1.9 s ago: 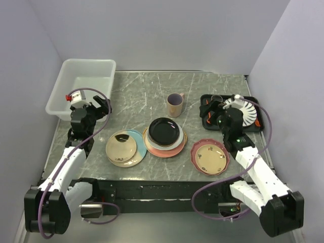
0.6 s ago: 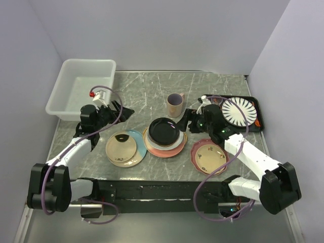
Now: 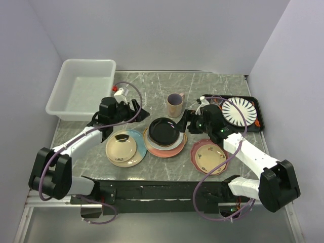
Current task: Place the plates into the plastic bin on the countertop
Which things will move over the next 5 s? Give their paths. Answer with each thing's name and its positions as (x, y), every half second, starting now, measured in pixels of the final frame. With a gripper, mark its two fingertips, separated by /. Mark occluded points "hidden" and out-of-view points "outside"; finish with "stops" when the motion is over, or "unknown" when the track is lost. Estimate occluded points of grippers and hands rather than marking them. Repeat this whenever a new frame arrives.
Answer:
small black plate: (164, 131) (164, 131) (164, 131) (164, 131) (165, 130) (165, 128) (161, 123) (145, 114) (126, 100) (103, 93) (99, 91)
robot's left gripper: (139, 114)/(149, 114) (148, 119)/(156, 119) (150, 120)/(157, 121) (153, 123)/(156, 124) (156, 121)/(156, 121) (155, 120)/(155, 120) (151, 114)/(151, 114) (134, 108)/(134, 108) (111, 97)/(111, 97) (87, 94)/(87, 94) (84, 94)/(84, 94)

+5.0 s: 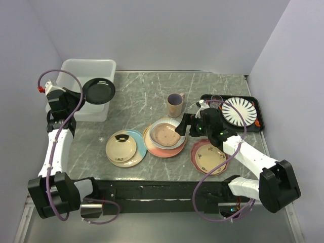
small black plate: (99, 91) (97, 94) (92, 89) (89, 87) (90, 89) (93, 92) (95, 95) (96, 97) (96, 97) (96, 97) hidden
robot's left gripper: (84, 94)/(84, 94) (84, 98)/(84, 98) (79, 95)/(79, 95) (77, 93)/(77, 93) (77, 93)/(77, 92) (81, 96)/(81, 96) (84, 98)/(85, 98) (80, 104)/(88, 93) (77, 97)/(86, 85) (92, 85)/(103, 75) (113, 87)/(126, 81)

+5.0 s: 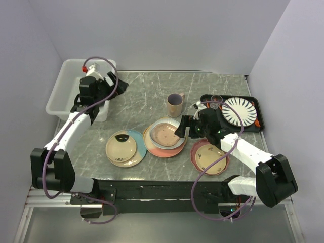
translucent brown plate: (166, 134) (166, 134) (166, 134) (166, 134) (166, 134) (167, 134) (170, 134) (171, 133) (169, 133) (165, 130) (155, 121)
robot's left gripper: (115, 90)/(127, 84) (131, 103)/(144, 99) (140, 117)/(152, 114) (147, 128)/(157, 126) (151, 133)/(161, 131) (155, 133)/(162, 132) (158, 134)/(162, 134) (160, 134)/(160, 134) (157, 133)/(157, 133) (154, 130)/(154, 130) (141, 121)/(141, 121)

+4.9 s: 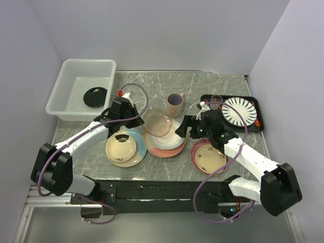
translucent brown plate: (157, 122) (140, 110) (122, 99) (108, 93) (103, 88) (97, 81) (93, 77) (89, 77) (89, 82) (90, 86) (91, 88)
robot's left gripper: (143, 122)/(143, 122) (128, 114)/(128, 114) (109, 105)/(109, 105) (96, 101)/(96, 101) (92, 97)/(92, 97) (87, 90)/(87, 90) (83, 86)/(83, 86) (80, 87)/(80, 87) (79, 90)/(79, 90) (82, 95)/(82, 95) (81, 96)/(81, 96)

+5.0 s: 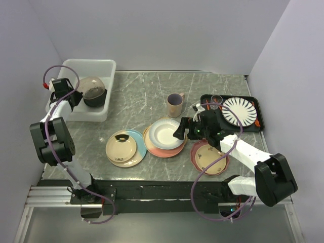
translucent brown plate: (91, 88) (93, 92) (95, 94) stops
robot's left gripper: (82, 96)/(82, 96) (83, 99)/(83, 99) (82, 99)/(84, 96) (78, 103)/(86, 90) (87, 94)/(96, 82) (99, 82)/(111, 73) (124, 95)/(137, 89) (142, 112)/(155, 109) (148, 124)/(162, 122) (148, 126)/(161, 125) (153, 131)/(163, 129)

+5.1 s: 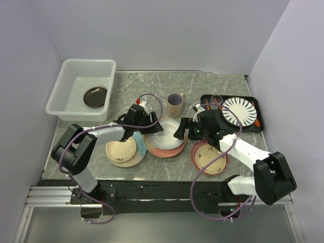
white deep plate: (167, 134) (173, 133) (173, 133) (165, 131) (156, 128) (148, 126) (142, 116) (136, 105) (129, 96) (119, 91) (108, 85)
robot's left gripper: (155, 131)/(163, 130) (163, 127)/(163, 127) (163, 127)/(163, 127) (159, 127)/(159, 127) (145, 125)/(146, 125) (136, 121)/(137, 121) (131, 111)/(131, 111) (124, 99)/(124, 99) (118, 93)/(118, 93) (108, 89)/(108, 89) (96, 86)/(96, 86)

